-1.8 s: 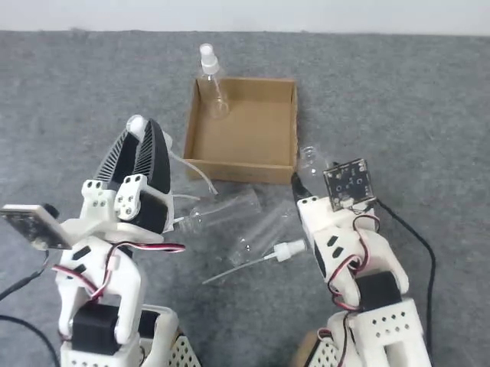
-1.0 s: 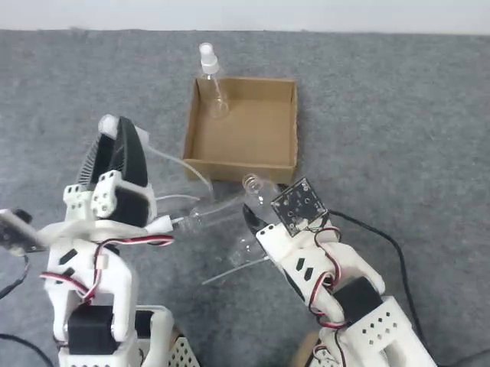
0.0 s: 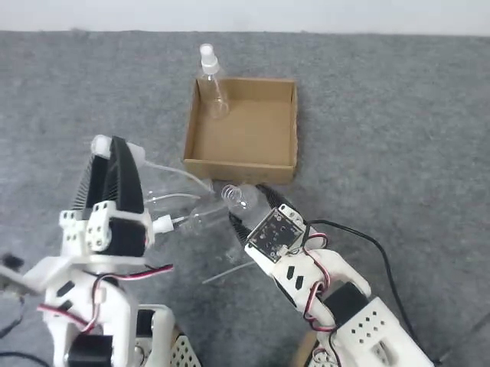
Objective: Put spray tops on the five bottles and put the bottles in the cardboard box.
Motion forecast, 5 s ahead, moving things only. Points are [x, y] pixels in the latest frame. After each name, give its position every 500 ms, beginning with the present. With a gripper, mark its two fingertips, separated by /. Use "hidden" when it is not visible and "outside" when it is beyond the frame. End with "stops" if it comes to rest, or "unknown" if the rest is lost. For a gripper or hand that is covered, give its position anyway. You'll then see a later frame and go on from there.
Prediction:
clear plastic bottle: [251, 208] [250, 210] [249, 212] [250, 213] [253, 211] [257, 210] [259, 210] [259, 211] [258, 212] [260, 211] [268, 208]
white spray top with tube: [129, 154] [153, 161] [178, 167] [201, 173] [220, 178] [231, 182] [230, 184] [228, 185] [230, 188] [233, 188] [242, 185]
left gripper: [96, 149]/[116, 136] [126, 151]/[145, 143] [155, 154]/[174, 151] [182, 158]/[201, 159] [205, 167]/[224, 168] [218, 171]/[239, 174] [212, 168]/[247, 175] [203, 167]/[247, 177] [185, 164]/[229, 167] [176, 162]/[219, 162] [175, 162]/[219, 164]
right gripper: [229, 212]/[256, 184] [227, 215]/[254, 186] [225, 218]/[251, 187] [226, 219]/[252, 187] [230, 216]/[257, 186] [233, 216]/[261, 184] [233, 215]/[261, 183] [232, 214]/[261, 184] [231, 212]/[260, 184] [233, 211]/[262, 184] [239, 205]/[270, 180]

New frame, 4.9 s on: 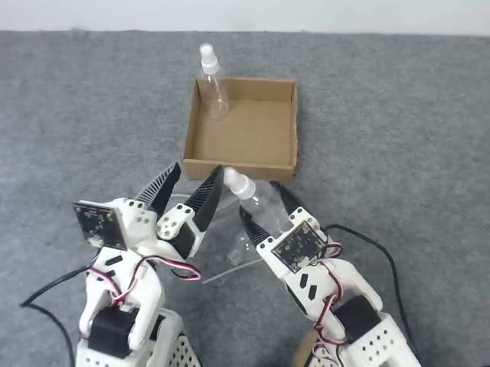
clear plastic bottle: [268, 208] [267, 207] [266, 206] [253, 212] [252, 209] [251, 206] [251, 204] [250, 203] [256, 200] [266, 192] [272, 180]
white spray top with tube: [242, 186] [241, 182] [240, 178] [225, 186] [250, 205] [251, 210] [253, 209] [253, 208] [259, 204] [270, 196] [277, 183]
left gripper: [178, 162]/[221, 164] [165, 161]/[208, 160] [153, 160]/[195, 156] [168, 160]/[211, 159] [198, 168]/[242, 177] [197, 172]/[239, 178] [147, 163]/[189, 158] [127, 168]/[167, 158] [131, 177]/[169, 169] [133, 179]/[171, 172] [133, 179]/[171, 172]
right gripper: [240, 206]/[270, 180] [239, 204]/[270, 179] [237, 202]/[269, 177] [224, 209]/[254, 181] [226, 213]/[256, 183] [226, 213]/[254, 182] [227, 209]/[257, 181] [228, 207]/[258, 181] [234, 203]/[264, 178] [244, 193]/[276, 169] [249, 181]/[284, 156]

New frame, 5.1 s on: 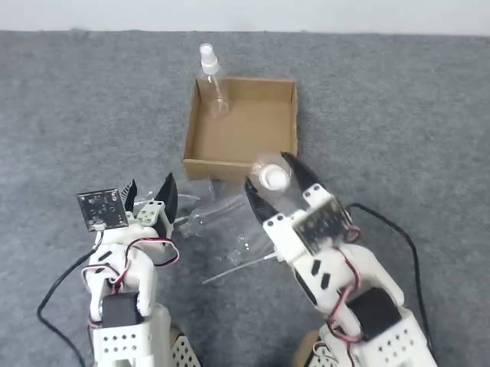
clear plastic bottle: [270, 176] [257, 161] [249, 140] [243, 131] [232, 119] [226, 112] [220, 109] [211, 109] [202, 115] [204, 119] [204, 121]
white spray top with tube: [273, 177] [253, 150] [248, 122] [243, 108] [229, 94] [224, 89] [218, 84] [207, 84] [196, 89] stops
right gripper: [247, 177]/[282, 152] [234, 162]/[269, 138] [230, 139]/[266, 121] [224, 122]/[260, 109] [215, 112]/[250, 102] [209, 107]/[243, 97] [204, 105]/[237, 95] [196, 107]/[229, 96] [183, 112]/[220, 99] [186, 121]/[223, 106] [190, 127]/[228, 110]

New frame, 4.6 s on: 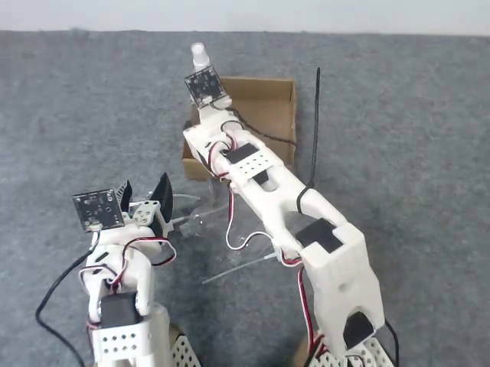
right gripper: [186, 122]/[224, 107] [191, 128]/[230, 111] [196, 133]/[236, 114] [206, 139]/[245, 120] [215, 145]/[254, 127] [218, 152]/[259, 135] [226, 169]/[262, 146] [234, 187]/[265, 160] [242, 210]/[267, 179] [251, 233]/[269, 197] [257, 247]/[268, 209]

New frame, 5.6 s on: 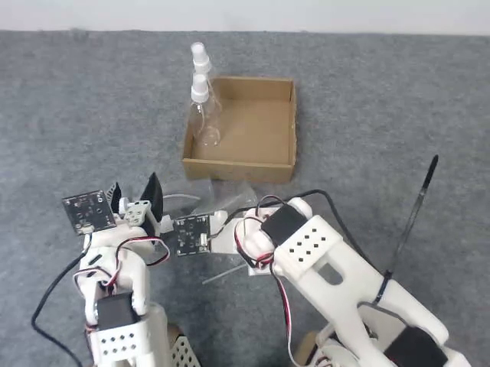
white spray top with tube: [273, 255] [274, 264] [276, 271] stops
right gripper: [263, 259]/[263, 218] [260, 265]/[256, 221] [259, 266]/[253, 222] [258, 262]/[255, 219] [253, 258]/[256, 216] [249, 255]/[257, 214] [251, 259]/[252, 216] [251, 261]/[251, 217] [252, 267]/[247, 223] [253, 265]/[248, 221] [248, 261]/[253, 218]

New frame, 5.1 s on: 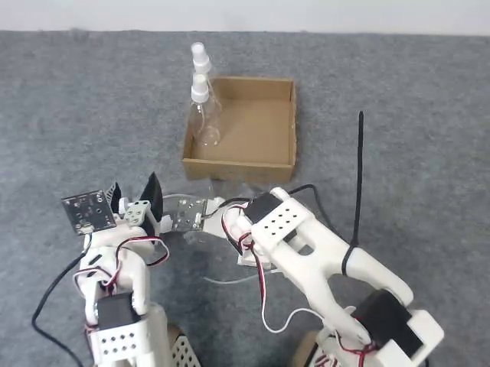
right gripper: [247, 260]/[254, 217] [238, 254]/[263, 219] [239, 255]/[262, 219] [249, 259]/[252, 215] [262, 260]/[256, 216] [258, 258]/[262, 216] [241, 255]/[264, 221] [236, 246]/[268, 220] [240, 246]/[265, 212] [248, 253]/[261, 212] [257, 255]/[263, 213]

